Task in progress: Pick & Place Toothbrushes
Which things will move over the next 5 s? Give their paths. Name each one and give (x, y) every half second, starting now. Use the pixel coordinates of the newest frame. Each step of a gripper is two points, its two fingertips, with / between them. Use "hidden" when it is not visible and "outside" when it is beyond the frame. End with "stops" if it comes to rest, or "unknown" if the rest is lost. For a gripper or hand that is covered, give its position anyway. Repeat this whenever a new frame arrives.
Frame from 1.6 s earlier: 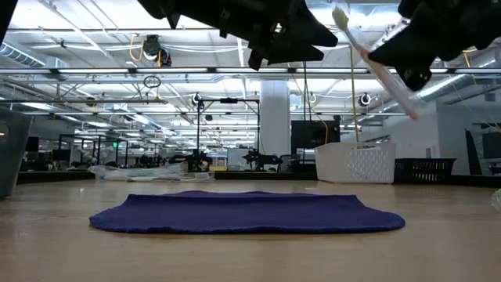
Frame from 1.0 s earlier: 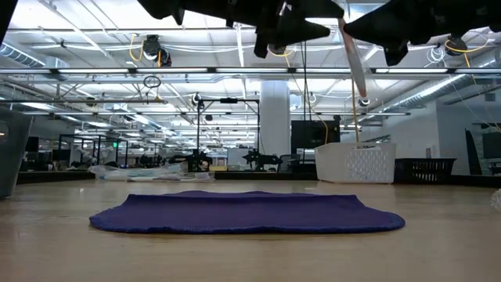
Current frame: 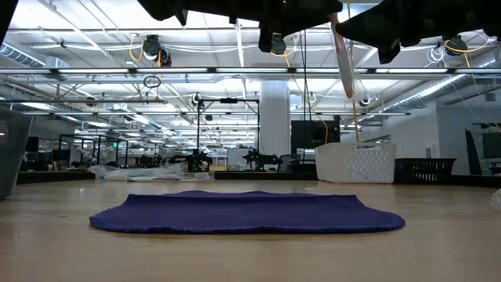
orange wrapped toothbrush: (341, 43) (317, 45) (293, 47) (243, 44) hidden hidden hidden hidden hidden hidden hidden
robot's left gripper: (337, 10)/(341, 4) (338, 9)/(339, 8) (312, 14)/(312, 14) outside outside outside outside outside outside outside outside
robot's right gripper: (335, 44)/(335, 44) (336, 44)/(335, 47) (337, 45)/(335, 52) (337, 49)/(336, 55) (338, 52)/(336, 58) (339, 56)/(337, 61) (342, 65)/(340, 69) (344, 62)/(342, 67) stops

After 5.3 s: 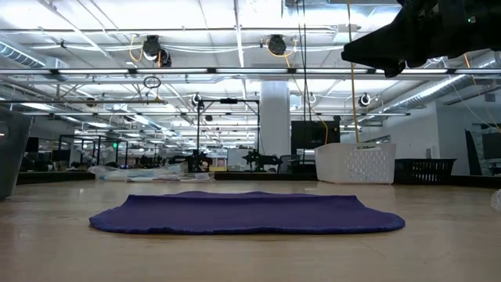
black wrapped toothbrush: (169, 178) (169, 178) (169, 178) (169, 178) (169, 178) (169, 178) (169, 178) (169, 178) (169, 178) (170, 177) (174, 163)
robot's left gripper: outside (55, 76)/(53, 75) (142, 104)/(143, 104) (177, 117)/(179, 117) (176, 150)/(177, 151) (180, 170)/(181, 171) (183, 170)/(184, 171) (187, 169)/(191, 171) (189, 184)/(192, 187) (191, 187)/(192, 187) (199, 165)/(199, 165)

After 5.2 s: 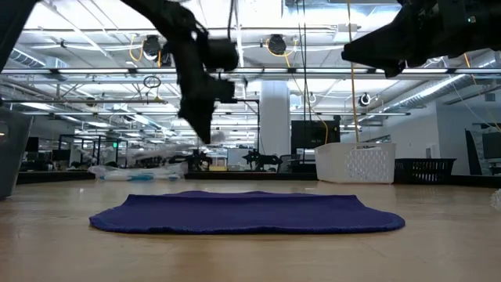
black wrapped toothbrush: (177, 148) (241, 82) (286, 51) (325, 60) (337, 76) (330, 67) (339, 69) (352, 81) (364, 82) (366, 72) (391, 74)
robot's left gripper: (210, 142)/(210, 142) (266, 65)/(266, 65) (305, 19)/(305, 19) (332, 29)/(332, 29) (335, 40)/(335, 40) (330, 29)/(331, 29) (337, 31)/(337, 31) (347, 40)/(347, 40) (345, 43)/(346, 42) (322, 40)/(324, 37) (322, 46)/(324, 43)
robot's right gripper: (344, 61)/(342, 66) (338, 59)/(337, 65) (335, 41)/(335, 48) (335, 29)/(335, 37) (335, 32)/(335, 40) (335, 32)/(335, 39) (335, 28)/(335, 36) (335, 33)/(335, 38) (335, 38)/(335, 39) (344, 31)/(344, 32) (376, 39)/(376, 40)

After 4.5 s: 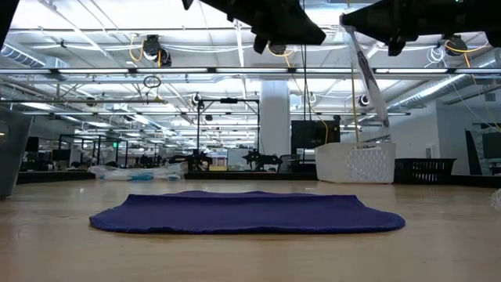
black wrapped toothbrush: (366, 72) (391, 74) (416, 76) (416, 95) (410, 118) (411, 132) (409, 135) (408, 136) hidden hidden hidden
robot's right gripper: (344, 31)/(344, 32) (376, 39)/(376, 40) (401, 51)/(402, 51) (397, 73)/(398, 73) (391, 100)/(392, 100) (391, 114)/(392, 114) (391, 115)/(395, 114) (389, 117)/(397, 113) (379, 116)/(387, 114) (353, 119)/(356, 119) (391, 109)/(383, 114)

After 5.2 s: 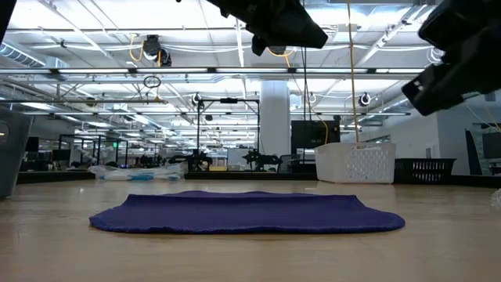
green wrapped toothbrush: hidden hidden hidden hidden hidden hidden (480, 134) (429, 63) (394, 24) (368, 12) (355, 10)
robot's left gripper: (323, 44)/(325, 40) (323, 44)/(325, 40) (313, 59)/(315, 56) (312, 60)/(314, 57) (312, 60)/(314, 57) (312, 60)/(314, 57) (313, 58)/(315, 55) (325, 40)/(327, 37) (339, 6)/(342, 1) outside outside
robot's right gripper: (438, 108)/(421, 117) outside outside outside outside outside outside (389, 54)/(388, 54) outside outside outside

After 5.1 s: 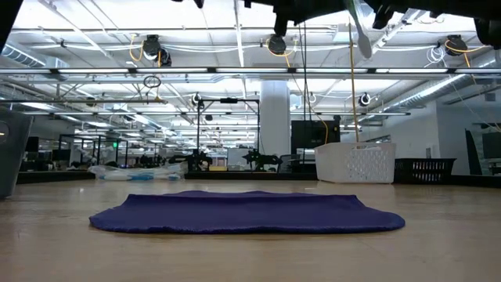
green wrapped toothbrush: (353, 10) (353, 11) (329, 14) (271, 21) (213, 27) (127, 25) (37, 12) (10, 26) hidden hidden hidden
robot's left gripper: (348, 3)/outside (353, 5)/(354, 3) (353, 7)/(353, 6) (296, 12)/(296, 12) (217, 28)/(218, 28) (145, 27)/(145, 27) (21, 22)/(21, 21) outside outside outside outside
robot's right gripper: outside outside outside outside/(332, 1) outside/(331, 6) (332, 15)/(330, 21) (332, 23)/(330, 28) (333, 29)/(330, 34) (333, 31)/(330, 36) stops

